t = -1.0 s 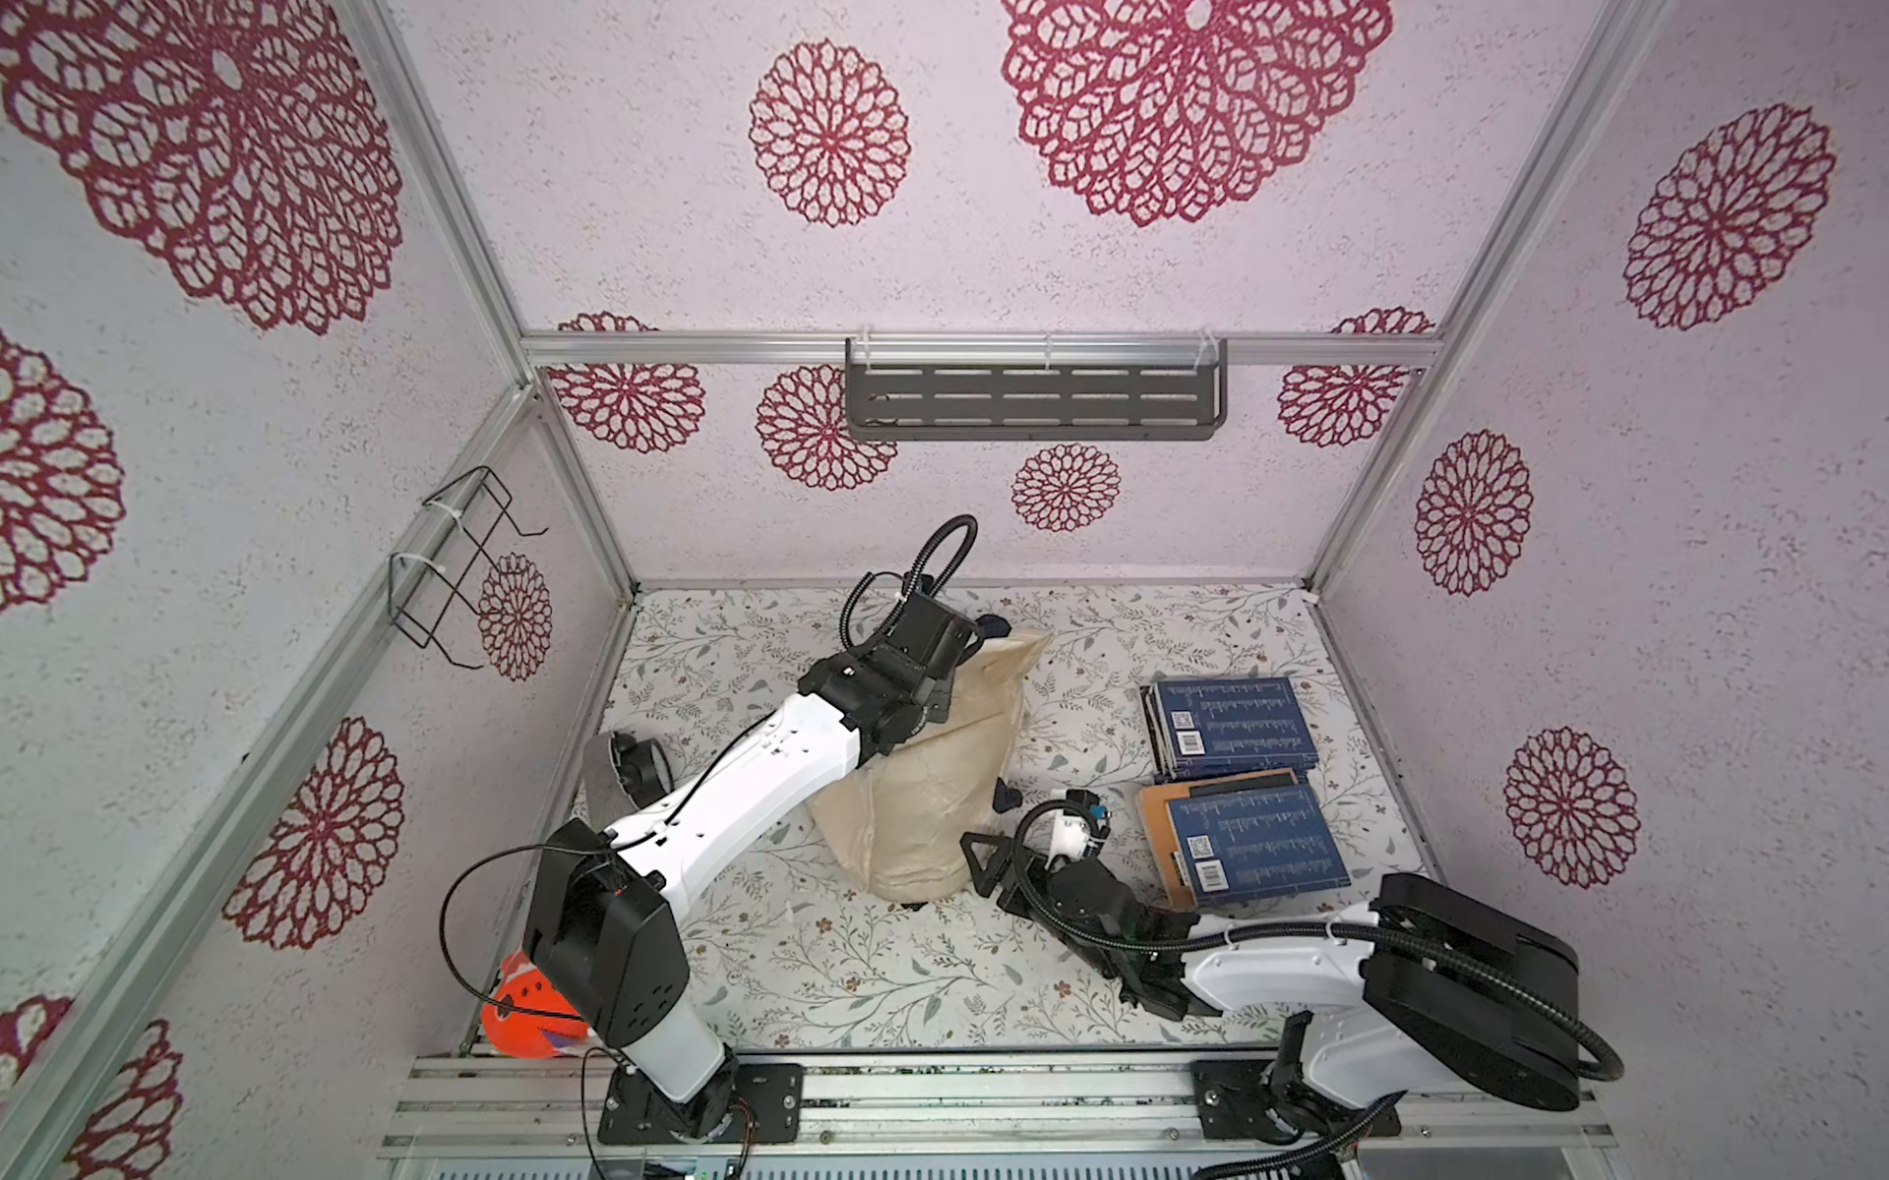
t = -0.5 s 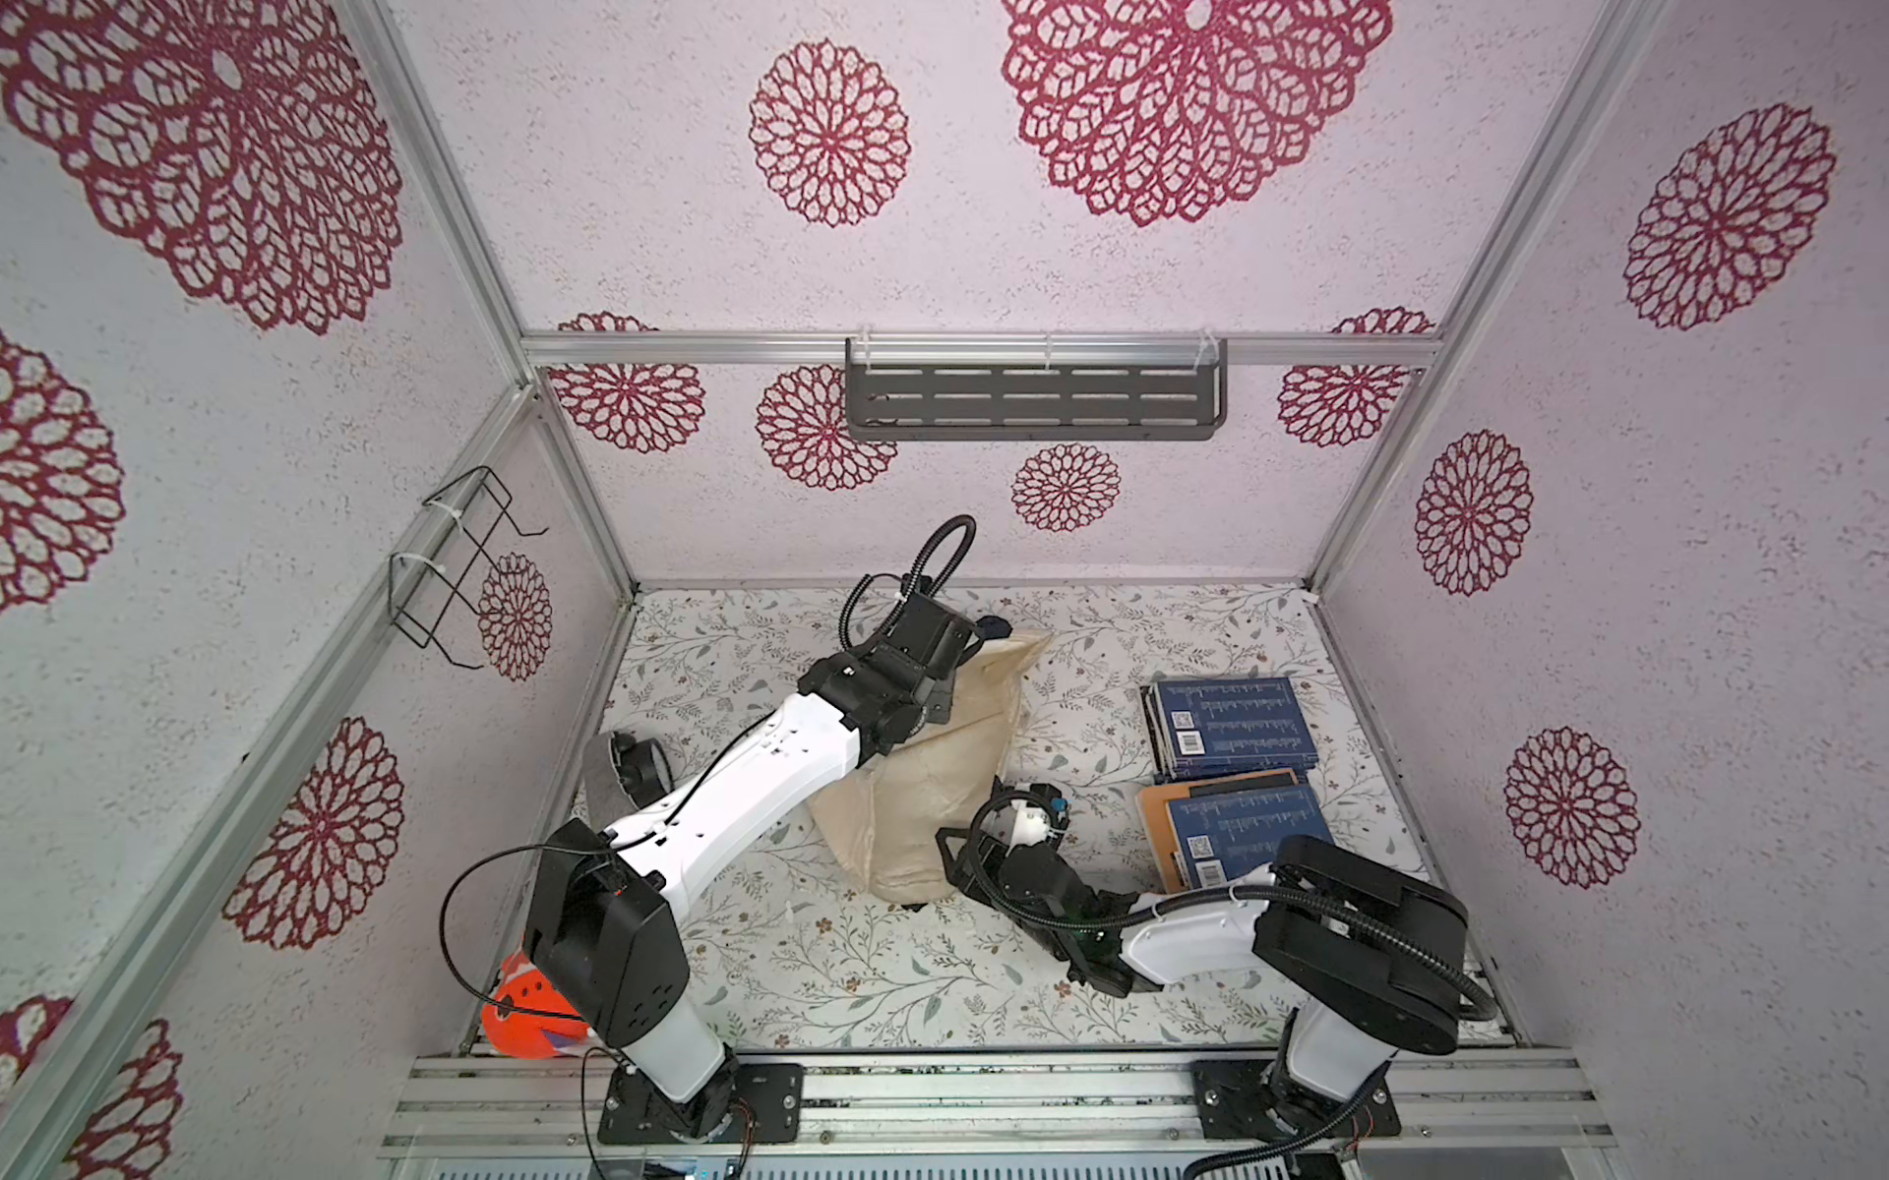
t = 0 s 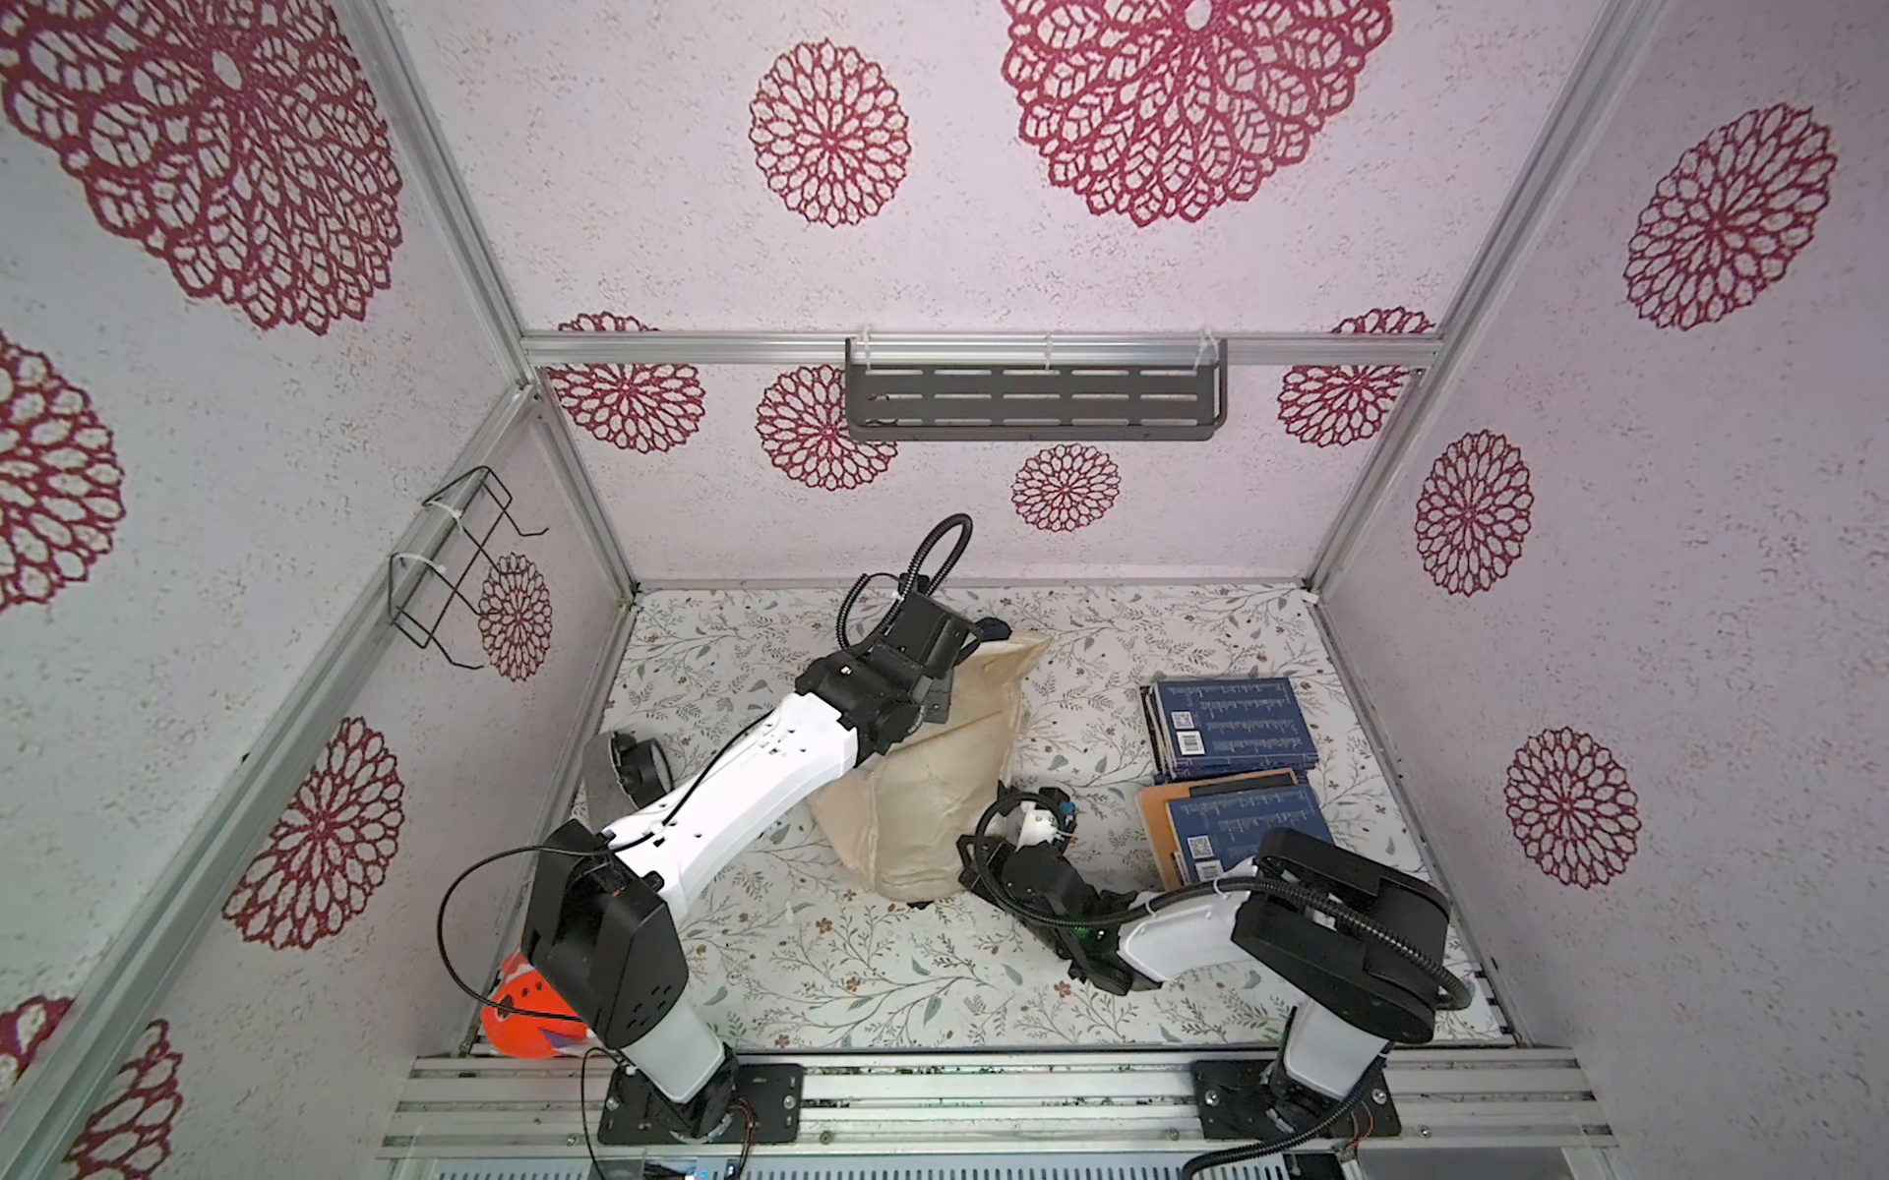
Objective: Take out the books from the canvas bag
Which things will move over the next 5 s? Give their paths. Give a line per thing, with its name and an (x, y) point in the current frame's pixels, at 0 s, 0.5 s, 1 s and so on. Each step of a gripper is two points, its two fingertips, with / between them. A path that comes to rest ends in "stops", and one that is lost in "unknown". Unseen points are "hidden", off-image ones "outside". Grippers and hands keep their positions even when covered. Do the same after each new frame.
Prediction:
beige canvas bag with navy handles: (927, 770) (927, 767) (928, 771) (929, 775) (932, 762) (961, 723) (969, 707) stops
robot's left gripper: (903, 673)/(905, 673) (869, 664)/(912, 667) (843, 646)/(923, 650) (808, 577)/(899, 573) (731, 610)/(825, 594) (705, 651)/(799, 633) (695, 667)/(788, 649) (686, 676)/(777, 655) (687, 681)/(775, 657) (686, 689)/(773, 664) (666, 709)/(752, 677)
robot's right gripper: (961, 840)/(963, 841) (960, 834)/(961, 835) (962, 830)/(964, 831) (964, 824)/(965, 824) (963, 781)/(965, 782) (987, 741)/(989, 742) (997, 718)/(1007, 722) (991, 703)/(1020, 714) (997, 686)/(1037, 699) (1013, 674)/(1069, 687) (1117, 666)/(1191, 674)

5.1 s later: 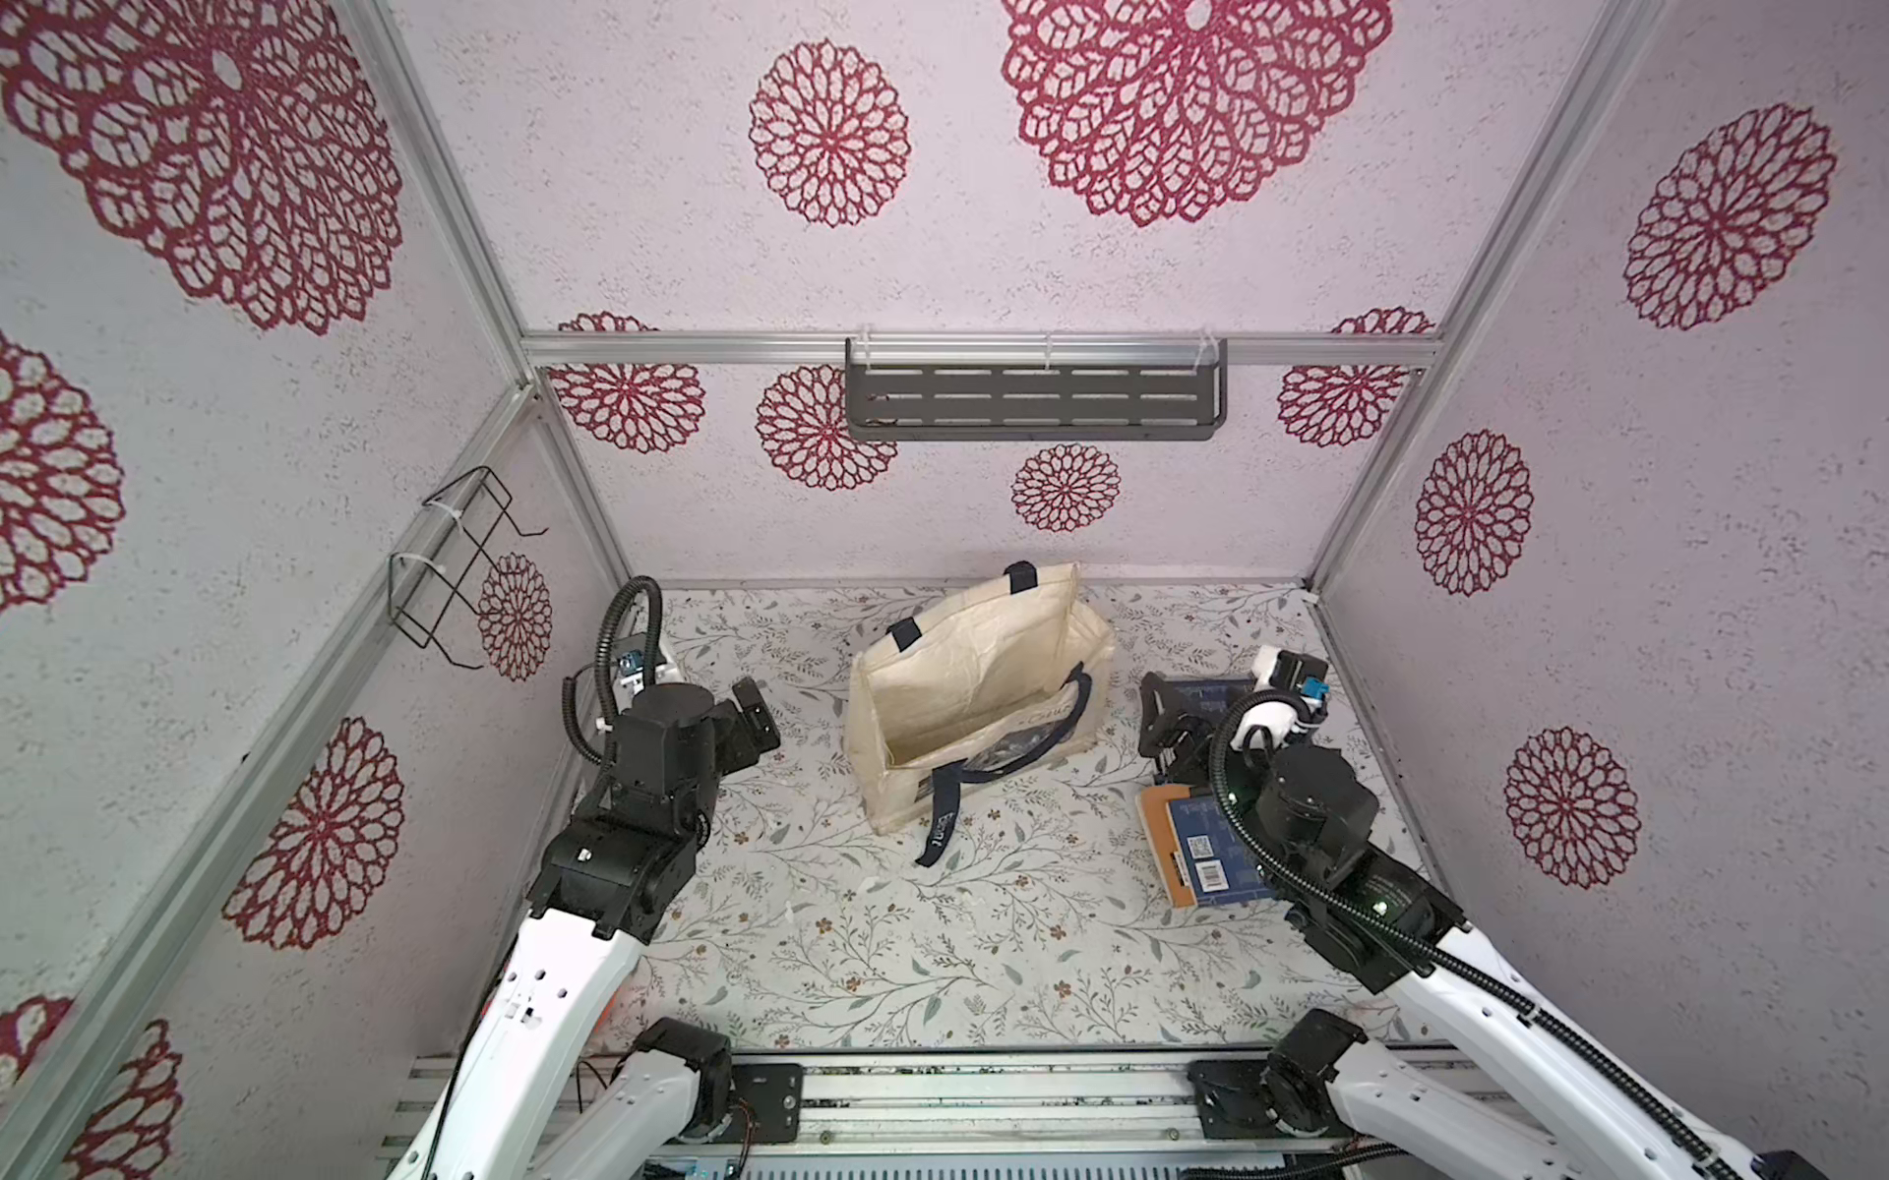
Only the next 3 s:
robot's left gripper: (663, 717)/(749, 684) (665, 758)/(746, 726) (670, 761)/(752, 735) (664, 754)/(746, 733) (637, 756)/(713, 732) (645, 742)/(717, 722) (639, 740)/(712, 718)
robot's right gripper: (1144, 678)/(1222, 689) (1244, 733)/(1328, 765) (1249, 767)/(1330, 796) (1229, 757)/(1309, 773) stops

